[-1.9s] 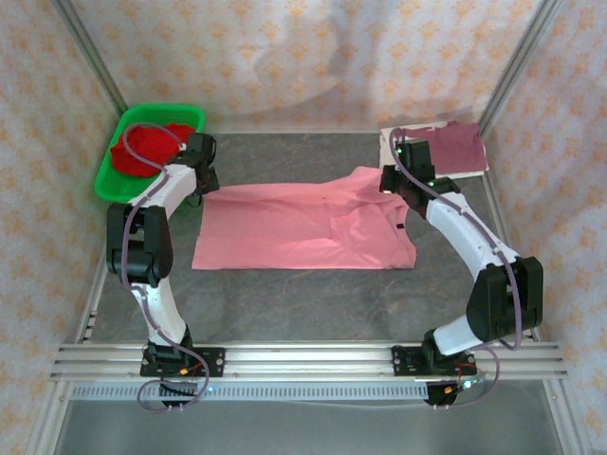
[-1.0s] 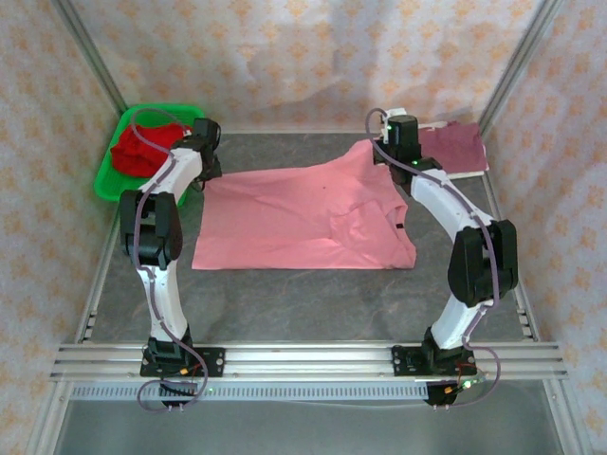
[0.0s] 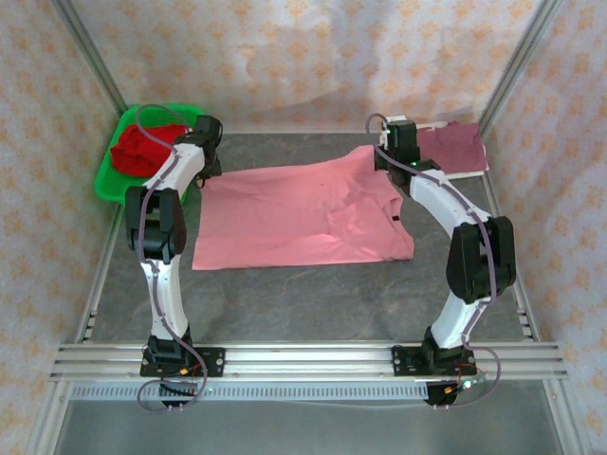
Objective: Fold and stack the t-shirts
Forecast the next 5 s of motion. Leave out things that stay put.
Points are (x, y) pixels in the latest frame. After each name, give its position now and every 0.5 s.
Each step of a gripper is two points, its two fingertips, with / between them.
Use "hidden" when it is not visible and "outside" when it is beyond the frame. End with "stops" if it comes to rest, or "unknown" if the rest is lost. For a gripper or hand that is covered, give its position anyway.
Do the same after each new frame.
pink t-shirt: (303, 213) (304, 219) (304, 227) stops
robot's left gripper: (198, 174)/(198, 174) (194, 188)/(194, 188) (187, 209)/(197, 208) (196, 207)/(208, 205) (215, 216)/(226, 215) (213, 220)/(226, 219) (202, 222)/(215, 220) stops
robot's right gripper: (390, 149)/(390, 149) (395, 159)/(395, 159) (395, 192)/(403, 193) (374, 193)/(384, 194) (350, 216)/(363, 215) (352, 224)/(353, 224) (352, 240)/(357, 239) (342, 220)/(352, 220) (339, 225)/(339, 225) (336, 235)/(339, 234) (343, 215)/(348, 215)

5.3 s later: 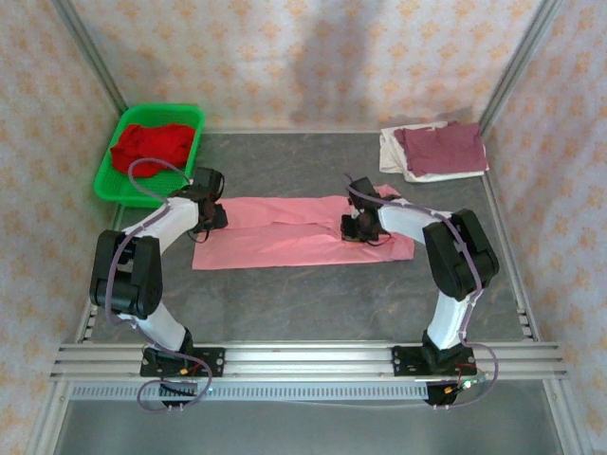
pink t-shirt: (304, 230) (303, 230) (302, 230) (300, 230) (292, 227) (293, 226) (293, 225) (292, 237) stops
robot's left gripper: (204, 224)/(217, 221) (204, 225)/(217, 222) (213, 218)/(222, 216) (205, 237)/(212, 233) (216, 275)/(222, 271) (230, 229)/(237, 226) (219, 236)/(225, 234) (227, 275)/(234, 272) (229, 276)/(236, 273) (234, 270)/(240, 267) (231, 274)/(237, 271)
robot's right gripper: (347, 236)/(350, 236) (348, 240)/(353, 240) (369, 232)/(373, 233) (361, 215)/(365, 217) (347, 180)/(353, 182) (357, 175)/(364, 177) (342, 183)/(346, 185) (316, 172)/(322, 174) (349, 162)/(355, 168) (341, 172)/(347, 177) (342, 173)/(342, 173)

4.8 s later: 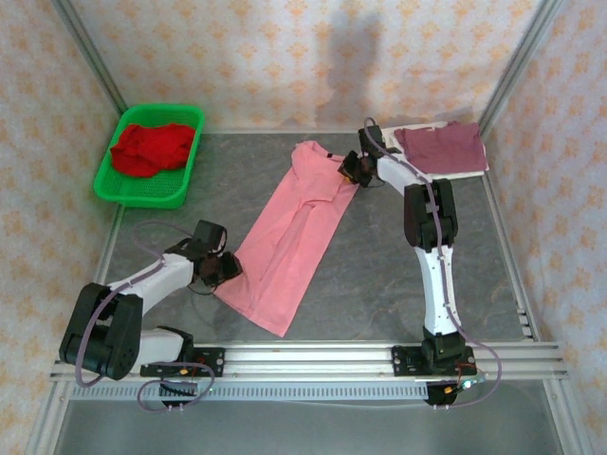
robot's left gripper: (231, 274)/(237, 271) (231, 274)/(237, 271) (231, 275)/(237, 271) (228, 280)/(234, 276) (222, 292)/(230, 288) (232, 264)/(240, 259) (234, 267)/(242, 263) (234, 269)/(243, 265) stops
robot's right gripper: (341, 173)/(344, 176) (342, 170)/(342, 171) (347, 163)/(347, 163) (352, 175)/(352, 175) (350, 182)/(353, 186) (339, 173)/(345, 177) (334, 192)/(336, 194) (332, 195)/(335, 198) (331, 199)/(334, 202) (331, 200)/(331, 201) (333, 194)/(333, 194)

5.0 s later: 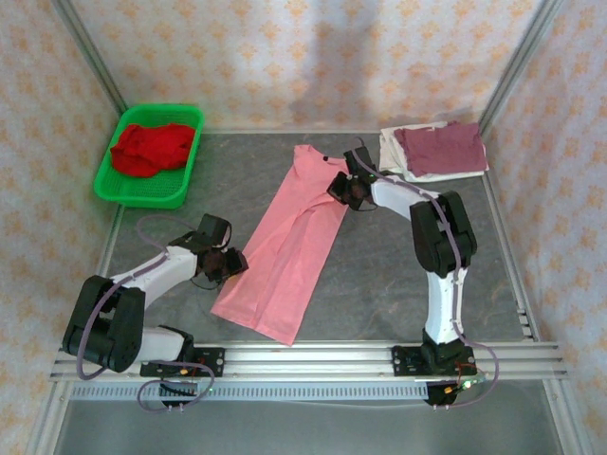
pink t-shirt: (289, 246) (289, 246) (290, 247) (290, 247) (291, 244) (292, 226) (292, 216) stops
robot's left gripper: (236, 272)/(244, 268) (235, 272)/(244, 268) (235, 273)/(244, 269) (235, 270)/(243, 266) (235, 240)/(242, 236) (233, 238)/(241, 234) (236, 246)/(245, 242) (245, 255)/(253, 252) (238, 270)/(248, 265) (239, 289)/(248, 285) (251, 294)/(259, 291)
robot's right gripper: (333, 194)/(333, 194) (337, 197)/(337, 197) (340, 210)/(342, 211) (342, 185)/(342, 185) (340, 190)/(340, 190) (316, 155)/(316, 155) (318, 151)/(318, 151) (318, 225)/(318, 225) (323, 224)/(324, 224) (328, 225)/(328, 225) (329, 225)/(329, 225)

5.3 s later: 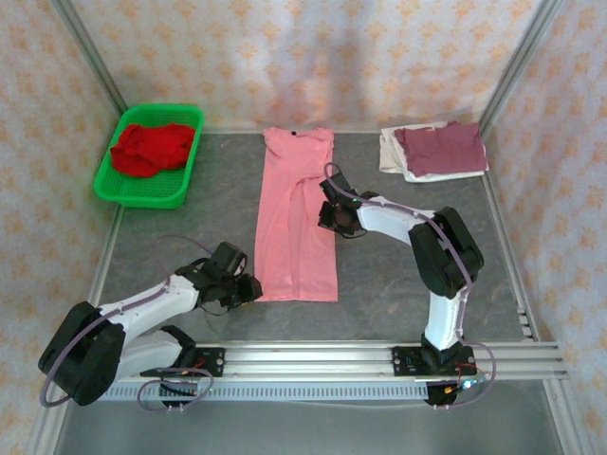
pink t-shirt: (297, 216) (297, 216) (297, 216) (297, 216) (297, 216) (295, 216) (294, 216) (294, 226) (294, 216) (293, 204) (293, 194)
robot's left gripper: (252, 296)/(259, 293) (256, 295)/(256, 295) (256, 294)/(256, 294) (256, 294)/(256, 294) (255, 295)/(255, 295) (255, 295)/(255, 295) (253, 293)/(253, 293) (248, 308)/(248, 308) (251, 281)/(251, 281) (254, 216)/(254, 216) (256, 194)/(256, 194)
robot's right gripper: (328, 222)/(330, 222) (336, 250)/(346, 255) (338, 281)/(346, 288) (334, 292)/(342, 297) (333, 294)/(339, 299) (332, 295)/(335, 297) (329, 291)/(329, 291) (341, 301)/(341, 301) (337, 274)/(337, 274) (332, 215)/(332, 215) (331, 193)/(331, 193)

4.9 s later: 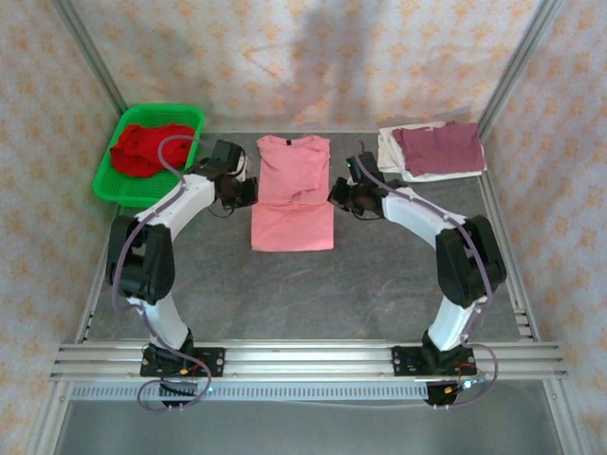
pink t-shirt: (293, 194) (293, 191) (293, 191) (294, 190) (299, 202) (299, 208) stops
robot's left gripper: (254, 199)/(254, 199) (243, 175)/(258, 172) (263, 230)/(271, 229) (266, 229)/(274, 227) (271, 244)/(278, 242) (250, 239)/(263, 235) (241, 266)/(254, 259) (252, 266)/(264, 261) (260, 260)/(268, 256) (264, 258)/(268, 256) (266, 257)/(266, 257)
robot's right gripper: (332, 198)/(332, 198) (331, 178)/(339, 182) (309, 219)/(309, 219) (312, 230)/(312, 230) (319, 244)/(319, 244) (322, 238)/(326, 241) (327, 242)/(332, 245) (330, 246)/(336, 249) (333, 247)/(338, 249) (339, 253)/(345, 256) (334, 259)/(341, 264)

